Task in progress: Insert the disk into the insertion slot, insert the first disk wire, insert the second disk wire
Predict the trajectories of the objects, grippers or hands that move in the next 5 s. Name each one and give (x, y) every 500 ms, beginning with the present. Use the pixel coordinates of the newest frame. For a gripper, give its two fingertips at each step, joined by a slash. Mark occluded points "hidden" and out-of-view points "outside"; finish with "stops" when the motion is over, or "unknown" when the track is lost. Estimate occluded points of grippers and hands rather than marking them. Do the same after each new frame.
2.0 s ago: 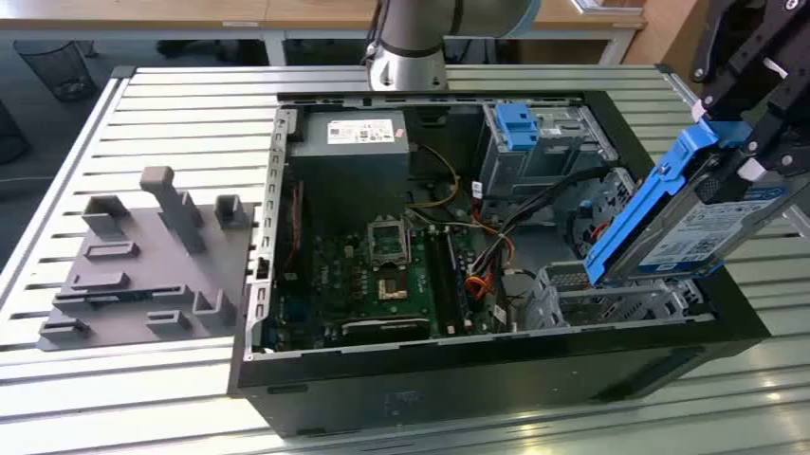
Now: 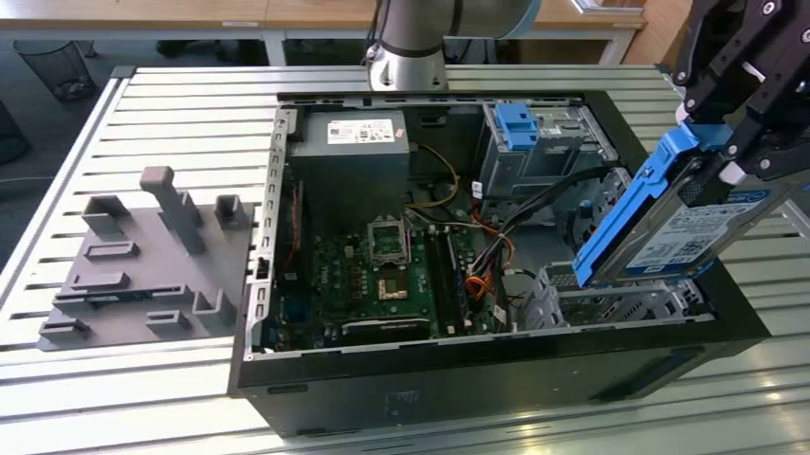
hard disk in blue caddy: (691, 210) (686, 208) (681, 206) (676, 205) (670, 204) (667, 204) (665, 206) (663, 207) (661, 208) stops
gripper: (673, 165)/(695, 195) (668, 164)/(689, 193) (663, 163)/(683, 192) (656, 162)/(676, 191) (650, 162)/(670, 191) (644, 158)/(664, 186) (640, 160)/(659, 187) (640, 164)/(659, 191) (640, 168)/(658, 195) stops

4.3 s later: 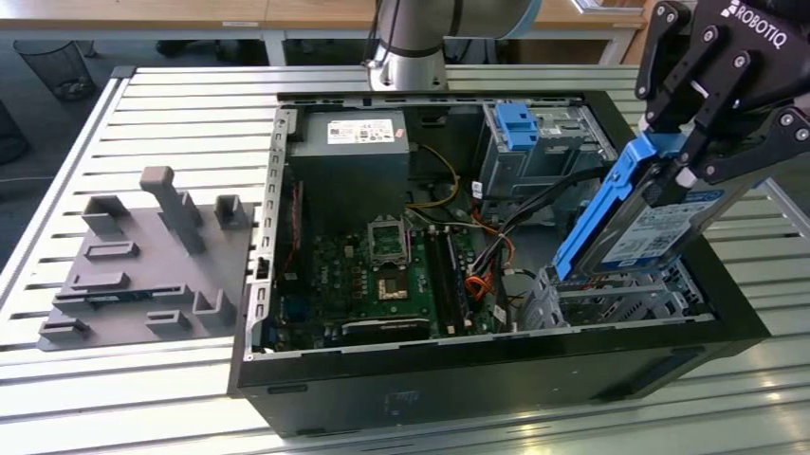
hard disk in blue caddy: (659, 209) (658, 210) (656, 212) (655, 214) (654, 216) (653, 218) (652, 220) (651, 222) (649, 225) (647, 228) (645, 231)
gripper: (639, 170)/(657, 197) (638, 171)/(656, 199) (637, 173)/(655, 200) (635, 175)/(653, 202) (633, 177)/(651, 204) (633, 180)/(650, 207) (632, 182)/(650, 209) (631, 184)/(648, 211) (629, 187)/(645, 214) (626, 191)/(643, 218) (624, 194)/(640, 221)

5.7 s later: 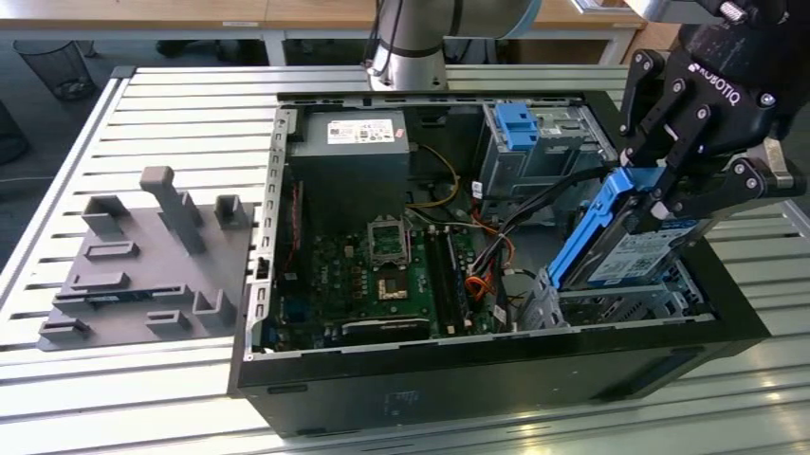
hard disk in blue caddy: (642, 235) (639, 238) (637, 241) (634, 244) (632, 246) (631, 249) (628, 252) (626, 255) (624, 257) (622, 260) (619, 262)
gripper: (621, 198)/(636, 225) (619, 201)/(634, 227) (617, 203)/(632, 230) (615, 206)/(630, 232) (613, 208)/(628, 235) (611, 211)/(626, 238) (609, 214)/(623, 240) (607, 217)/(621, 243) (605, 220)/(619, 246) (603, 222)/(616, 248) (601, 225)/(614, 251)

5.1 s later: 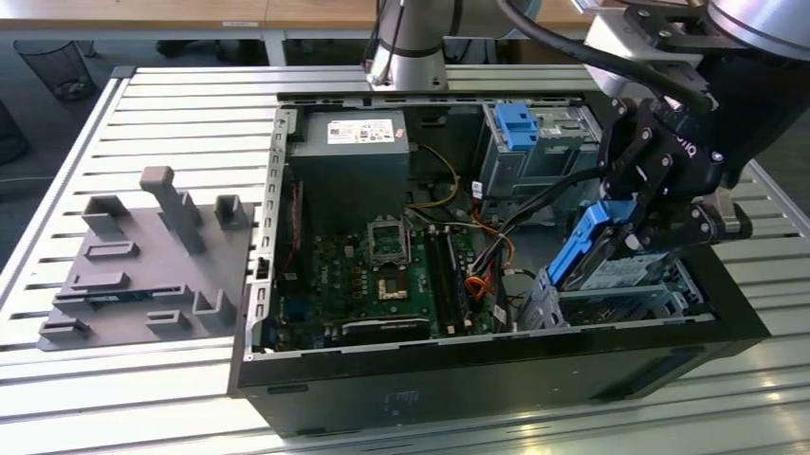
hard disk in blue caddy: (619, 263) (617, 266) (615, 268) (600, 292) (586, 315) stops
gripper: (600, 225)/(613, 251) (598, 228)/(611, 254) (596, 231)/(609, 257) (594, 234)/(607, 260) (591, 233)/(606, 266) (591, 242)/(601, 264) (594, 254)/(595, 256) stops

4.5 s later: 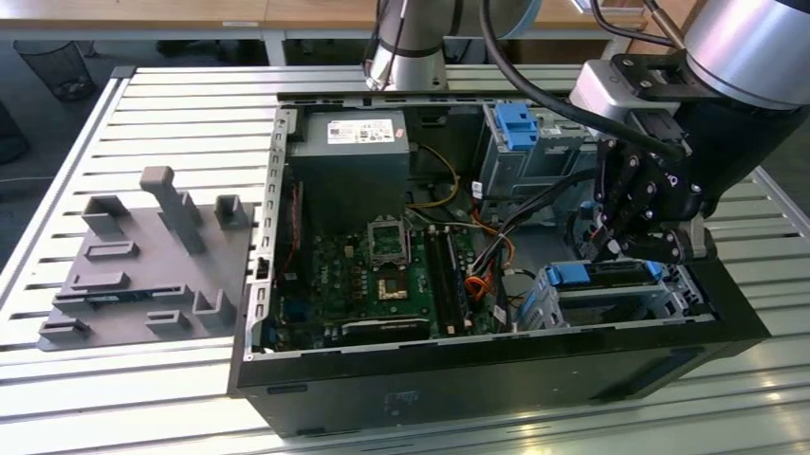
gripper: (599, 255)/(599, 255) (599, 255)/(600, 255) (600, 255)/(600, 255) (606, 254)/(606, 255) (614, 253)/(614, 254) (618, 248)/(618, 249) (622, 247)/(623, 247) (627, 246)/(627, 247) stops

